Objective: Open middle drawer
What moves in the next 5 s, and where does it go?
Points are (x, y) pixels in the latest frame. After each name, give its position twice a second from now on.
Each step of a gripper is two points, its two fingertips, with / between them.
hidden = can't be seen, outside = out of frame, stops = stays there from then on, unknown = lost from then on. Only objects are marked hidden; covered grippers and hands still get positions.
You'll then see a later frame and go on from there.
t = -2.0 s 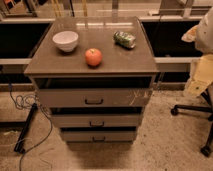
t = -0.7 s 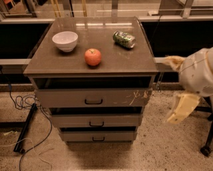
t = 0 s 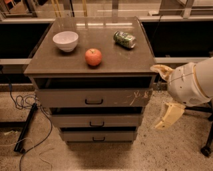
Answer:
robot gripper: (151, 68)/(154, 128) (140, 81)/(138, 135) (133, 92)/(128, 140) (129, 100)/(123, 143) (127, 103)/(121, 144) (126, 107)/(120, 144) (125, 110)/(119, 145) (123, 111)/(117, 145) (122, 111)/(115, 144) (120, 111)/(113, 143) (119, 110)/(111, 141)

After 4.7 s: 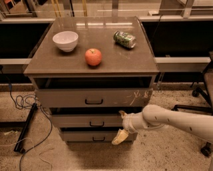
robot gripper: (119, 112)/(112, 143) (118, 109)/(111, 140) (117, 106)/(109, 136) (120, 106)/(110, 135) (120, 108)/(111, 136) (119, 109)/(111, 136) (117, 111)/(110, 132) (116, 112)/(112, 125) (115, 115)/(113, 122) (114, 117)/(113, 123) (114, 118)/(113, 124)

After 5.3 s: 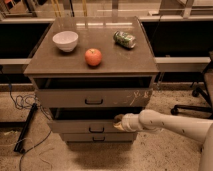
gray drawer with black handle: (96, 122) (96, 122) (96, 122) (96, 124) (96, 125) (96, 125) (96, 125) (96, 125) (96, 125) (96, 126) (95, 127)
robot gripper: (114, 118)/(113, 124) (115, 116)/(111, 130) (115, 116)/(111, 131) (115, 121)/(113, 130) (115, 124)/(113, 131) (115, 125)/(114, 132) (115, 125)/(114, 132) (116, 125)/(114, 132) (116, 125)/(114, 132) (116, 127)/(115, 134) (116, 130)/(115, 137)

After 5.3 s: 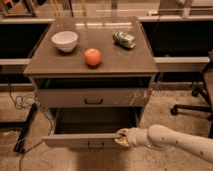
robot gripper: (116, 133)/(115, 140) (117, 133)/(115, 140) (117, 133)/(115, 139) (121, 125)/(114, 150) (123, 123)/(113, 158) (121, 125)/(113, 155) (121, 133)/(116, 151) (126, 148)/(125, 153) (137, 157)/(136, 161) (127, 145)/(126, 149) (117, 139)/(116, 151)

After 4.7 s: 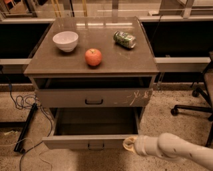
gray drawer with black handle: (95, 129) (96, 127) (96, 123) (96, 123) (96, 123) (96, 123) (96, 124) (96, 127) stops
robot gripper: (124, 141)/(123, 144) (119, 136)/(117, 154) (123, 127)/(118, 164) (122, 120)/(116, 155) (120, 115)/(114, 147) (118, 118)/(114, 141) (116, 122)/(114, 134) (117, 129)/(116, 136) (117, 131)/(116, 139) stops

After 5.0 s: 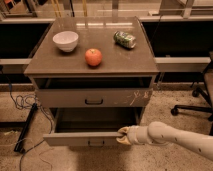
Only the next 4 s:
gray drawer with black handle: (96, 128) (96, 128) (95, 129) (95, 130) (94, 132) stops
robot gripper: (118, 131)/(116, 139) (120, 125)/(116, 146) (120, 127)/(116, 148) (119, 133)/(116, 147) (117, 139)/(116, 147) (117, 140)/(116, 148) (117, 141)/(116, 148) (119, 135)/(117, 158) (120, 130)/(117, 167)

